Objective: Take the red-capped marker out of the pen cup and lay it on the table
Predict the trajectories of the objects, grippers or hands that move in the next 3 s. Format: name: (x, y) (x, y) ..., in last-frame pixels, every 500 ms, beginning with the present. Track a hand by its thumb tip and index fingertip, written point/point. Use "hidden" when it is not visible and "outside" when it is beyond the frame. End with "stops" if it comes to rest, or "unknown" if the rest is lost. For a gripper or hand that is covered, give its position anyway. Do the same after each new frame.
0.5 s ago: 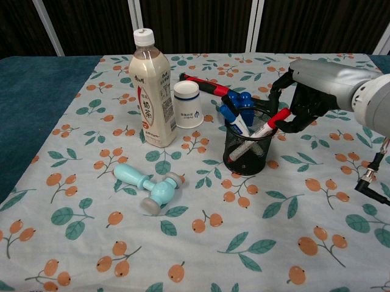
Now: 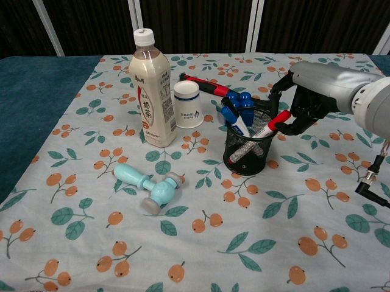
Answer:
red-capped white marker: (260, 137) (262, 137) (269, 120) (337, 60) (361, 114) (370, 168) (370, 167)
five-fingered robot hand: (276, 125)/(273, 116) (279, 126)/(276, 117) (288, 107)/(285, 99) (365, 44)/(366, 31) outside outside outside

